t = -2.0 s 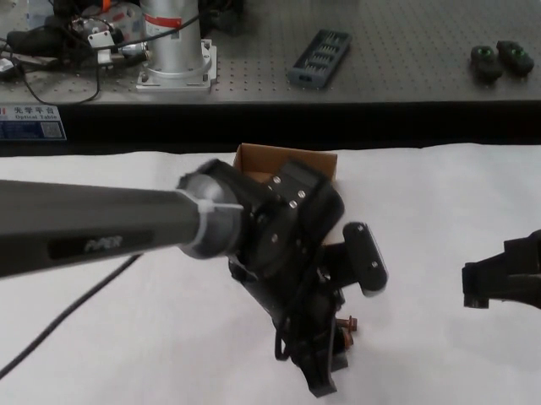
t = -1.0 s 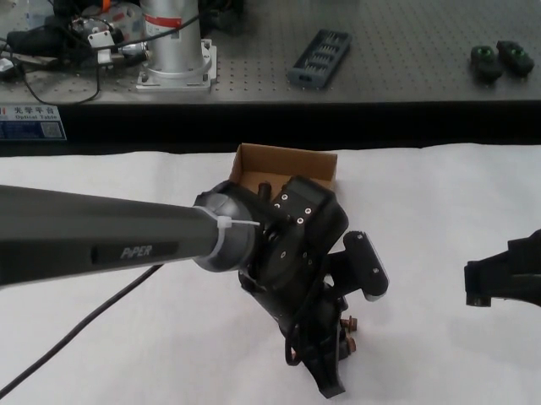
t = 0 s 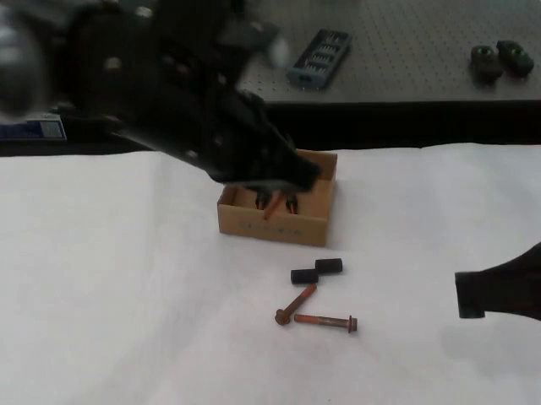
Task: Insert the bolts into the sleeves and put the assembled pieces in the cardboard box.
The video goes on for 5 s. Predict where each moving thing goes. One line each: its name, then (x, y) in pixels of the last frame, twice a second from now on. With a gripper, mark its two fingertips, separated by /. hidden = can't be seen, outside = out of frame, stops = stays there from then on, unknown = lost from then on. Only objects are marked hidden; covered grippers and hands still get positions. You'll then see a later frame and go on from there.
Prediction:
rusty bolt: (281, 195) (270, 100) (281, 59) (304, 96) (317, 117) (315, 108) (316, 100) (315, 96) (314, 94) (314, 92) (313, 86)
black sleeve: (470, 295) (427, 224) (344, 204) (326, 196) (314, 191) (313, 187) (312, 186) (311, 185) (311, 183) (311, 179) (310, 171)
left gripper: (292, 185)/(287, 177) (282, 79)/(276, 78) (294, 34)/(287, 36) (317, 68)/(311, 69) (330, 88)/(325, 89) (329, 80)/(323, 82) (330, 71)/(324, 72) (329, 68)/(323, 69) (328, 67)/(322, 68) (327, 64)/(321, 66) (326, 57)/(320, 60)
right gripper: (470, 297)/(462, 289) (437, 224)/(428, 218) (355, 204)/(346, 199) (333, 195)/(326, 190) (320, 190)/(314, 184) (323, 186)/(315, 181) (325, 186)/(316, 180) (325, 185)/(316, 179) (325, 184)/(316, 178) (325, 180)/(316, 174) (325, 171)/(315, 165)

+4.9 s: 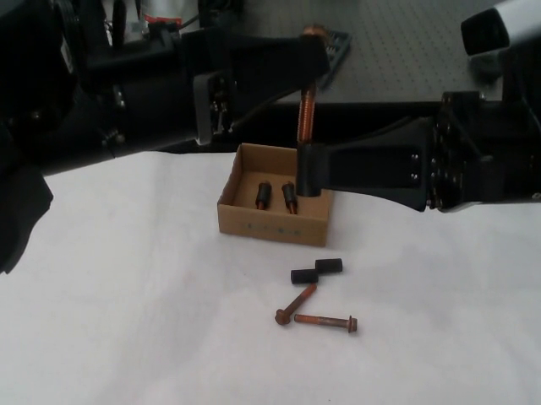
rusty bolt: (310, 84) (322, 95) (329, 101) (316, 95) (318, 102) (318, 115) (321, 123) (323, 132) (323, 143) (321, 148) (320, 156)
black sleeve: (309, 170) (310, 175) (311, 182) (313, 196) (313, 197) (313, 196) (319, 194) (322, 195) (321, 199) (319, 191) (319, 186)
left gripper: (324, 55)/(318, 57) (335, 67)/(329, 69) (340, 75)/(334, 77) (326, 69)/(320, 70) (329, 75)/(322, 77) (328, 88)/(322, 88) (331, 98)/(325, 98) (332, 108)/(326, 108) (333, 119)/(327, 118) (332, 125)/(326, 125) (332, 133)/(326, 131)
right gripper: (325, 170)/(315, 165) (326, 174)/(316, 169) (327, 181)/(317, 176) (328, 195)/(319, 189) (328, 196)/(319, 190) (328, 196)/(319, 190) (334, 194)/(325, 188) (338, 194)/(328, 188) (338, 198)/(328, 192) (335, 190)/(325, 184) (335, 185)/(325, 180)

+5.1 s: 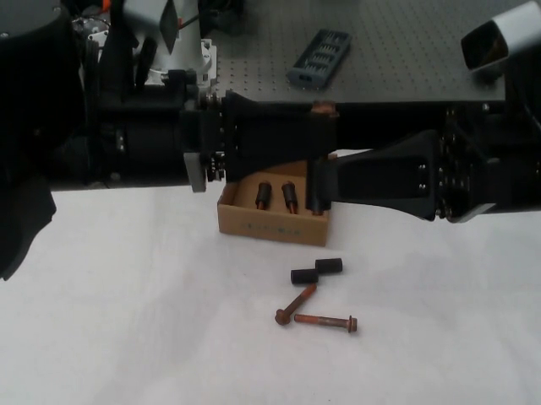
rusty bolt: (320, 158) (322, 150) (325, 138) (326, 144) (328, 150) (326, 157) (325, 168) (324, 193) (324, 197) (319, 172) (315, 147)
black sleeve: (319, 186) (321, 181) (323, 181) (322, 189) (323, 192) (324, 194) (323, 200) (324, 203) (325, 181) (321, 158) (316, 135)
left gripper: (332, 134)/(326, 132) (341, 119)/(328, 119) (353, 108)/(337, 109) (362, 129)/(347, 127) (361, 135)/(347, 132) (365, 142)/(349, 137) (372, 161)/(350, 151) (369, 189)/(345, 173) (337, 207)/(313, 191) (264, 232)/(242, 218) (191, 257)/(171, 245)
right gripper: (335, 184)/(325, 179) (337, 179)/(327, 174) (338, 179)/(328, 174) (339, 188)/(329, 182) (341, 191)/(330, 185) (341, 192)/(330, 186) (340, 198)/(330, 192) (339, 201)/(330, 195) (339, 179)/(330, 174) (331, 157)/(324, 152) (324, 134)/(317, 130)

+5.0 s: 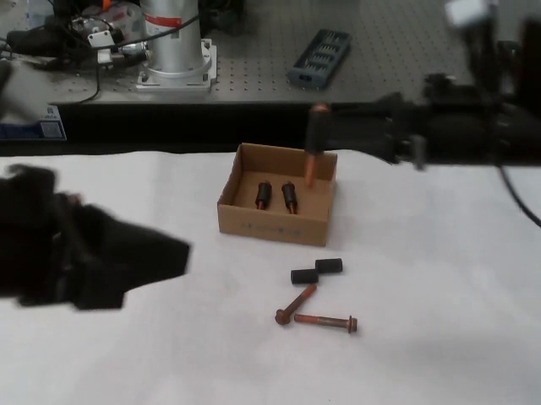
rusty bolt: (314, 145) (296, 150) (303, 181) (298, 197) stops
black sleeve: (316, 133) (297, 143) (304, 176) (297, 194) stops
left gripper: (186, 259)/(167, 247) (71, 303)/(78, 248) (30, 326)/(48, 251) (30, 332)/(46, 249) (30, 334)/(46, 252) (44, 351)/(54, 271) (52, 359)/(59, 280) (52, 358)/(60, 279) (52, 356)/(59, 276) stops
right gripper: (324, 132)/(317, 128) (300, 145)/(301, 138) (302, 174)/(307, 169) (323, 182)/(301, 175) (383, 209)/(360, 209) (439, 344)/(430, 331) (459, 349)/(452, 335) (391, 270)/(380, 259) (361, 282)/(349, 273) (354, 273)/(343, 265) (342, 273)/(331, 259)

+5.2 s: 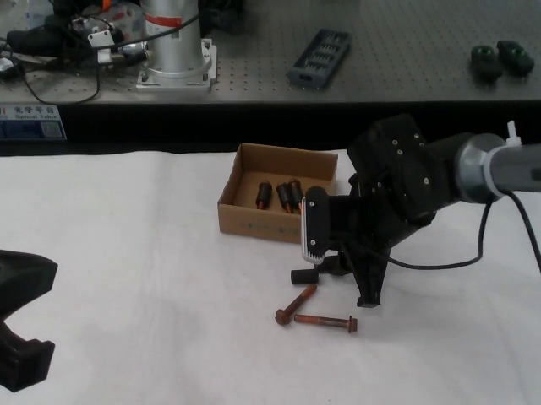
black sleeve: (329, 266) (328, 266) (329, 260) (330, 255) (377, 264) (412, 279) (426, 301) stops
left gripper: (51, 360)/(55, 278) (51, 360)/(55, 278) (50, 369)/(63, 280) (50, 377)/(71, 283) (149, 324)/(144, 266) (241, 297)/(223, 261) (322, 309)/(313, 273) (333, 336)/(329, 301) (340, 334)/(337, 300) (342, 335)/(339, 302) (341, 338)/(338, 307)
right gripper: (338, 273)/(327, 257) (335, 272)/(330, 261) (336, 267)/(332, 256) (336, 262)/(334, 251) (387, 279)/(382, 267) (423, 299)/(418, 286) (438, 323)/(433, 308) stops

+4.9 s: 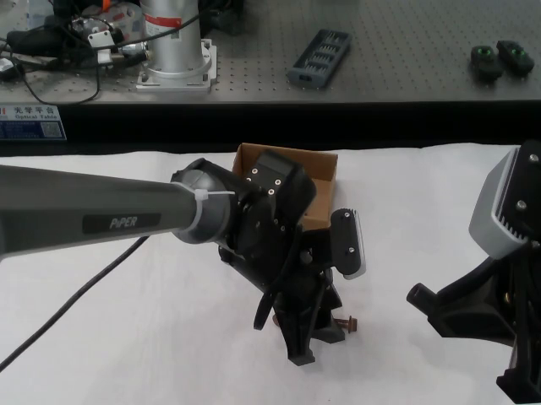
black sleeve: (427, 301) (426, 300) (426, 300) (431, 304) (391, 273) (317, 236) (280, 211) (271, 186) (267, 168) (272, 156) (280, 145)
rusty bolt: (326, 322) (326, 323) (327, 327) (315, 262) (275, 177) (261, 120) (265, 108) (265, 107) (264, 104) (268, 106) (273, 111)
left gripper: (341, 337)/(338, 305) (341, 342)/(340, 316) (343, 335)/(341, 323) (333, 261)/(327, 251) (290, 167)/(282, 161) (274, 100)/(266, 98) (278, 85)/(270, 83) (278, 84)/(270, 83) (277, 79)/(269, 79) (278, 82)/(270, 82) (281, 88)/(272, 87)
right gripper: (438, 324)/(434, 309) (437, 322)/(433, 307) (437, 322)/(433, 307) (441, 328)/(436, 313) (398, 298)/(394, 282) (322, 260)/(318, 245) (285, 237)/(281, 222) (276, 213)/(272, 199) (271, 195)/(268, 181) (277, 183)/(274, 169) (284, 172)/(281, 159)

